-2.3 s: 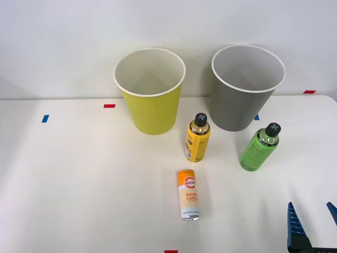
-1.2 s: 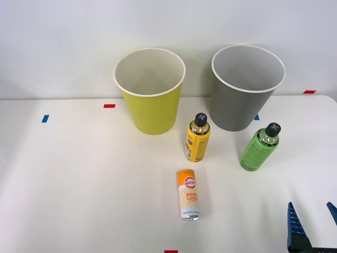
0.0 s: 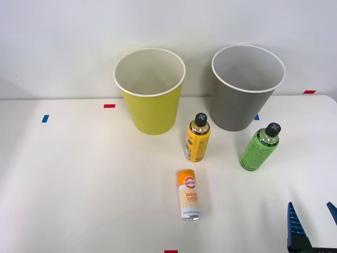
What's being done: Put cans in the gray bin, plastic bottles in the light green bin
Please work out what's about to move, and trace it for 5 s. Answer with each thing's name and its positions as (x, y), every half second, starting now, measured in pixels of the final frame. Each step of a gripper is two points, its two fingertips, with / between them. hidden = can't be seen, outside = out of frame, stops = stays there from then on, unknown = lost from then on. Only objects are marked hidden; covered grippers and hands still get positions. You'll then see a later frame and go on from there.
green spray can with black cap: (260, 148) (260, 148) (260, 148) (260, 148) (260, 148) (260, 148) (260, 148) (261, 147) (262, 146) (264, 144) (263, 134)
robot's right gripper: (293, 205)/(328, 205) (292, 211)/(326, 212) (282, 201)/(313, 203) (275, 184)/(304, 189) (254, 164)/(286, 166) (243, 152)/(277, 152) (244, 139)/(279, 139) (245, 139)/(278, 139) (258, 138)/(265, 138) (262, 137)/(267, 137) (258, 124)/(263, 123)

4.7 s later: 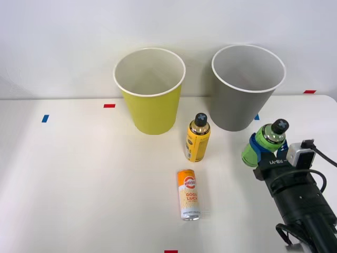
green spray can with black cap: (264, 143) (258, 118) (240, 84) (201, 54) (155, 33) (142, 25) (147, 69) (147, 93) (147, 94) (146, 93) (148, 93)
robot's right gripper: (261, 133)/(266, 132) (254, 109)/(259, 108) (235, 73)/(240, 72) (199, 36)/(204, 36) (150, 18)/(155, 20) (135, 15)/(140, 15) (127, 17)/(154, 14) (122, 15)/(160, 9) (153, 4)/outside (222, 31)/(260, 30) (293, 89)/(327, 94)

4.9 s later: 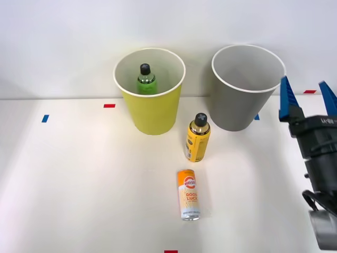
robot's right gripper: (287, 80)/(322, 85) (305, 126)/outside (311, 140)/outside (295, 166)/outside (280, 206)/(327, 204) (275, 230)/(321, 231) (266, 244)/(312, 246) stops

